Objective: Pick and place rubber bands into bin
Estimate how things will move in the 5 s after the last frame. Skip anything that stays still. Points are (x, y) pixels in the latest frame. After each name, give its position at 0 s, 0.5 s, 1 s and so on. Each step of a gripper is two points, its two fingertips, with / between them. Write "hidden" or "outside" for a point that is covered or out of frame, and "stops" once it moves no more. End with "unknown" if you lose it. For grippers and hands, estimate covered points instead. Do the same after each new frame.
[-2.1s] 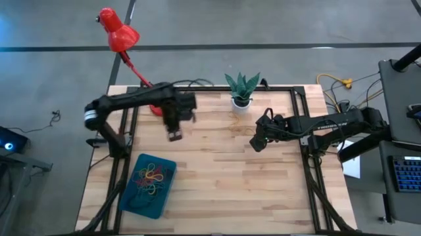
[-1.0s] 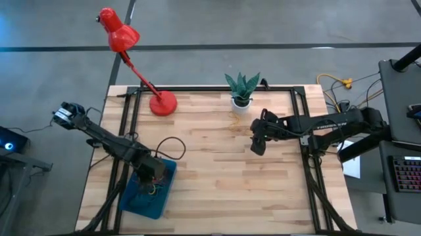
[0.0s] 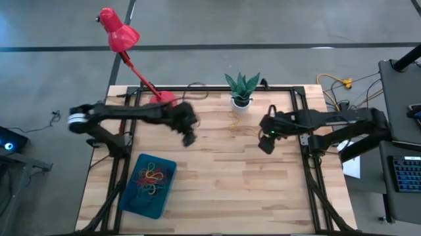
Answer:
robot's left gripper: (193, 131)/(195, 138) (228, 113)/(231, 119) (229, 123)/(232, 127) (230, 124)/(234, 128) (233, 127)/(235, 132) (235, 131)/(234, 136) (232, 128)/(232, 133) (227, 126)/(226, 132) (208, 113)/(209, 119) (189, 123)/(193, 127) (190, 129)/(193, 133)
robot's right gripper: (260, 139)/(264, 131) (268, 137)/(274, 130) (269, 137)/(275, 130) (269, 137)/(276, 131) (268, 137)/(275, 132) (268, 137)/(275, 132) (265, 136)/(273, 131) (266, 143)/(272, 136) (249, 147)/(251, 138) (237, 144)/(236, 136) (237, 136)/(234, 130)

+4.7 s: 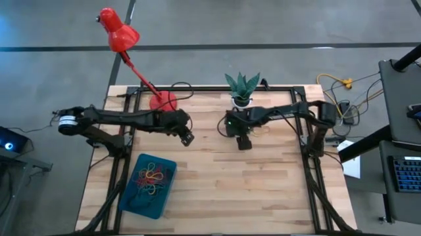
robot's left gripper: (187, 127)/(191, 131) (191, 130)/(195, 133) (193, 129)/(196, 133) (193, 129)/(196, 133) (193, 129)/(196, 133) (193, 129)/(196, 133) (191, 124)/(194, 128) (186, 125)/(189, 130) (180, 126)/(183, 131) (176, 123)/(178, 128) (173, 122)/(175, 127)
robot's right gripper: (237, 140)/(236, 133) (238, 137)/(235, 131) (235, 133)/(233, 128) (234, 135)/(232, 130) (234, 133)/(234, 133) (227, 146)/(227, 146) (225, 128)/(225, 128) (228, 133)/(230, 128) (225, 132)/(231, 127) (222, 133)/(230, 130) (222, 134)/(229, 131)

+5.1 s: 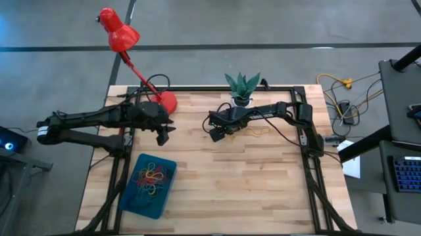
yellow rubber band: (233, 133) (233, 133) (230, 134) hidden hidden (159, 175) (155, 176) (163, 172) stops
robot's left gripper: (173, 122)/(175, 127) (173, 120)/(175, 126) (173, 120)/(175, 126) (171, 119)/(173, 125) (160, 113)/(162, 119) (154, 113)/(156, 119) (156, 113)/(158, 120) (159, 114)/(160, 120) (159, 114)/(160, 120) (159, 114)/(161, 121) (160, 117)/(162, 123)
robot's right gripper: (222, 134)/(229, 131) (222, 133)/(227, 131) (221, 137)/(221, 137) (198, 136)/(198, 136) (171, 153)/(171, 153) (157, 171)/(157, 171) (158, 169)/(158, 169) (160, 166)/(160, 166) (163, 167)/(165, 162) (203, 162)/(205, 156) (224, 154)/(227, 149)

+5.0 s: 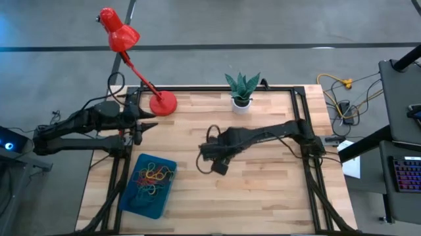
yellow rubber band: hidden (257, 131) hidden hidden hidden hidden hidden (253, 130) hidden hidden (157, 174)
robot's left gripper: (160, 117)/(162, 123) (162, 116)/(164, 122) (176, 114)/(178, 120) (184, 112)/(186, 117) (182, 107)/(185, 112) (182, 106)/(185, 111) (182, 107)/(185, 112) (183, 107)/(185, 112) (181, 105)/(184, 111) (162, 107)/(165, 113) (153, 108)/(155, 114)
robot's right gripper: (224, 154)/(227, 149) (253, 157)/(256, 152) (257, 147)/(257, 141) (258, 138)/(258, 131) (258, 142)/(257, 135) (257, 140)/(257, 136) (253, 137)/(253, 137) (240, 134)/(240, 134) (213, 130)/(213, 130) (182, 143)/(182, 143) (159, 170)/(159, 170)

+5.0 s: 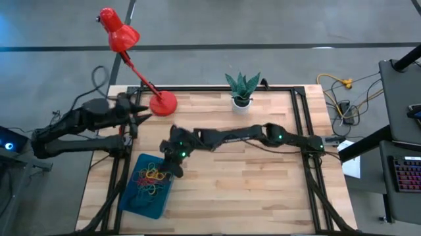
robot's left gripper: (153, 108)/(155, 114) (151, 113)/(153, 118) (155, 113)/(157, 119) (160, 117)/(161, 122) (165, 112)/(167, 116) (176, 124)/(177, 128) (172, 120)/(171, 126) (170, 134)/(169, 139) (165, 142)/(163, 147) stops
robot's right gripper: (159, 170)/(159, 170) (157, 170)/(158, 168) (169, 147)/(170, 138) (189, 145)/(191, 140) (223, 136)/(224, 134) (260, 127)/(261, 126) (268, 135)/(267, 132) (268, 139)/(268, 137) (268, 143)/(268, 141) stops

